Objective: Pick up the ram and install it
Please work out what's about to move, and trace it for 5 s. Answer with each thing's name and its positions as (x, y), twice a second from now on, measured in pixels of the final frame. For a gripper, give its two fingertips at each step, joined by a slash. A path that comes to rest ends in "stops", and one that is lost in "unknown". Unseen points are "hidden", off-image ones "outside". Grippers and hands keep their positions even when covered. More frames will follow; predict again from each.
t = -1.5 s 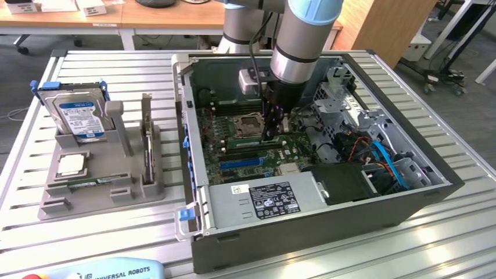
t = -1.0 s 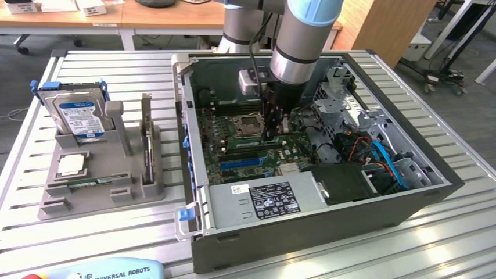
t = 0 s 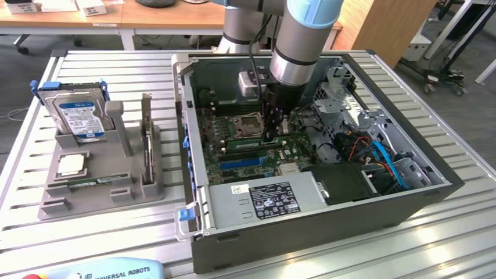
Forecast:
black robot gripper: (267, 143)/(267, 139) (267, 143)/(267, 139) (268, 144)/(266, 138) (268, 144)/(266, 137) (269, 142)/(266, 135) (269, 140)/(267, 132) (270, 136)/(267, 129) (270, 133)/(268, 125) stops

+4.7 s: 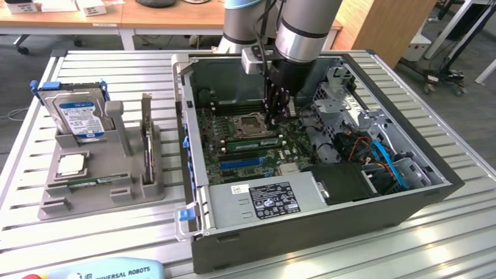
black robot gripper: (271, 129)/(269, 122) (271, 129)/(269, 122) (271, 129)/(269, 122) (271, 128)/(269, 123) (270, 127)/(270, 124) (270, 127)/(270, 125) (271, 127)/(270, 125) (275, 126)/(274, 124) (280, 126)/(279, 123) (284, 125)/(283, 123) (286, 125)/(285, 123)

